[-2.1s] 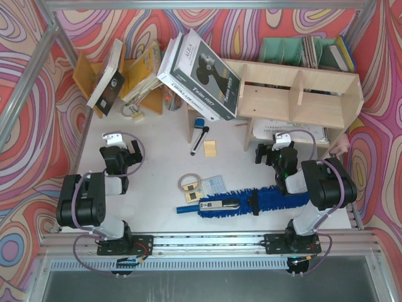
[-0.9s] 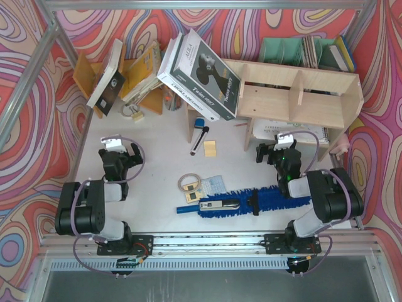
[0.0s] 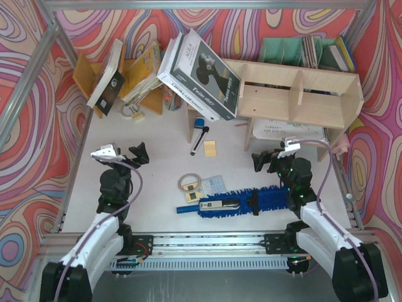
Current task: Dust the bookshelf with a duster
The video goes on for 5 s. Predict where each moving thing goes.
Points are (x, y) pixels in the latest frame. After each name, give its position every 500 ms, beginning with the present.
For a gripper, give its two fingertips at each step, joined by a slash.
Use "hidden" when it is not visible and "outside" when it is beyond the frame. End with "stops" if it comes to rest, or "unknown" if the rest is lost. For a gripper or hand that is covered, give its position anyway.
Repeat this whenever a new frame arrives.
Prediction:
robot's left gripper: (121, 147)/(142, 143) (112, 162)/(127, 150) (111, 163)/(129, 150) (110, 163)/(132, 153) (108, 165)/(130, 155) stops
robot's right gripper: (253, 153)/(273, 148) (251, 150)/(267, 150) (238, 161)/(256, 160) (212, 201)/(229, 187) (212, 206)/(226, 190) (209, 212)/(220, 195) (208, 211)/(216, 197) (209, 211)/(215, 200) (209, 210)/(214, 201) (207, 210)/(213, 198) (208, 204)/(212, 197)

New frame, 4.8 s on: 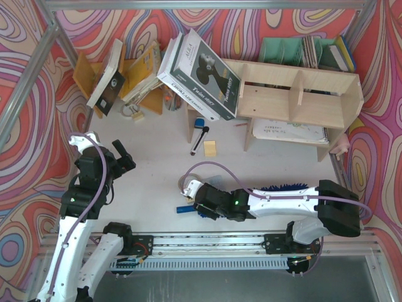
robot's left gripper: (106, 167)/(129, 157) (106, 167)/(129, 157) (105, 168)/(127, 156) (104, 168)/(127, 156) (99, 169)/(121, 156) (96, 170)/(118, 156) stops
robot's right gripper: (207, 208)/(212, 198) (209, 201)/(212, 195) (207, 194)/(210, 189) (206, 187)/(209, 182) (190, 179)/(192, 174) (186, 170)/(188, 165) (182, 159)/(184, 154) (179, 162)/(181, 157) (174, 164)/(176, 159) (173, 167)/(176, 156) (168, 163)/(175, 149)

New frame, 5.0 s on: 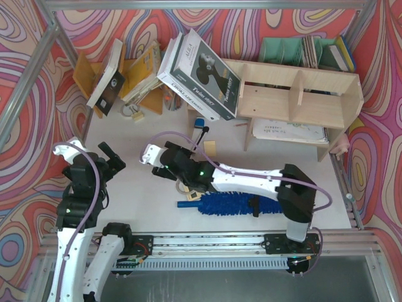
robot's right gripper: (168, 164)/(175, 150) (197, 178)/(210, 169) (230, 196)/(244, 191) (244, 201)/(256, 200) (248, 199)/(257, 199) (248, 199)/(256, 199) (250, 201)/(256, 200) (252, 201)/(254, 201) (250, 192)/(251, 192) (244, 178)/(244, 178) (231, 167)/(231, 166)

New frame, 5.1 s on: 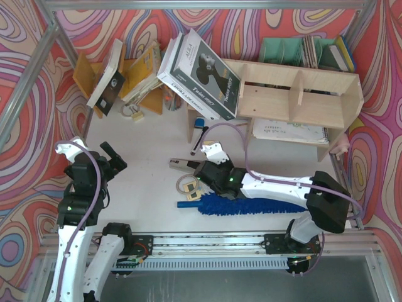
blue fluffy duster: (250, 203) (250, 203) (250, 203) (250, 203) (250, 203) (250, 203) (250, 203) (250, 202) (251, 201) (254, 196) (261, 187)
robot's left gripper: (96, 170)/(118, 157) (96, 171)/(118, 157) (96, 171)/(118, 157) (96, 171)/(117, 157) (96, 171)/(118, 157) (96, 171)/(118, 157) (97, 171)/(118, 157) (97, 171)/(119, 157) (101, 170)/(122, 157) (111, 165)/(132, 154) (152, 153)/(175, 154)
robot's right gripper: (230, 166)/(231, 166) (229, 169)/(230, 168) (226, 171)/(230, 169) (223, 170)/(231, 167) (230, 182)/(242, 186) (244, 189)/(261, 206) (244, 191)/(258, 208) (245, 195)/(257, 212) (249, 200)/(254, 208) (253, 200)/(254, 202) (261, 189)/(262, 191)

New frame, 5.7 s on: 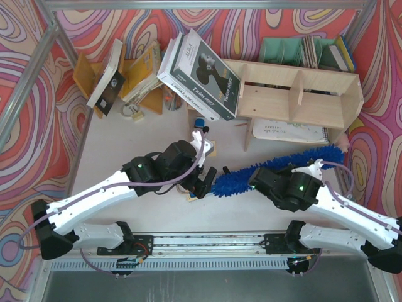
blue fluffy duster: (270, 174) (274, 169) (275, 166) (275, 164) (278, 159) (278, 149) (264, 120) (231, 89) (202, 75) (205, 75) (215, 83)
robot's left gripper: (193, 173)/(210, 188) (201, 185)/(215, 201) (206, 188)/(216, 201) (208, 192)/(213, 199) (215, 195)/(218, 201) (216, 187)/(219, 192) (210, 173)/(215, 179) (195, 159)/(202, 162) (204, 151)/(211, 152) (217, 148)/(224, 147) (215, 147)/(222, 146)
robot's right gripper: (271, 172)/(272, 174) (274, 167)/(276, 169) (274, 165)/(275, 166) (273, 163)/(275, 164) (278, 158)/(279, 160) (289, 136)/(300, 146) (282, 124)/(299, 129) (269, 131)/(289, 135) (248, 155)/(270, 154) stops

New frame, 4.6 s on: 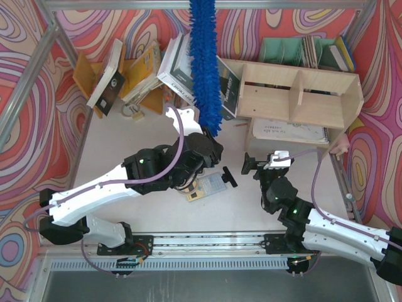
blue fluffy duster: (205, 75) (218, 86) (226, 92) (212, 81) (220, 87) (219, 85) (220, 84) (227, 89) (213, 76) (208, 72) (197, 67)
robot's left gripper: (215, 147)/(222, 146) (219, 150)/(225, 149) (228, 157)/(234, 157) (209, 145)/(216, 144) (225, 158)/(232, 157) (217, 154)/(224, 153) (228, 159)/(234, 158) (224, 155)/(230, 155) (190, 148)/(197, 151) (166, 134)/(173, 137) (163, 124)/(169, 127)

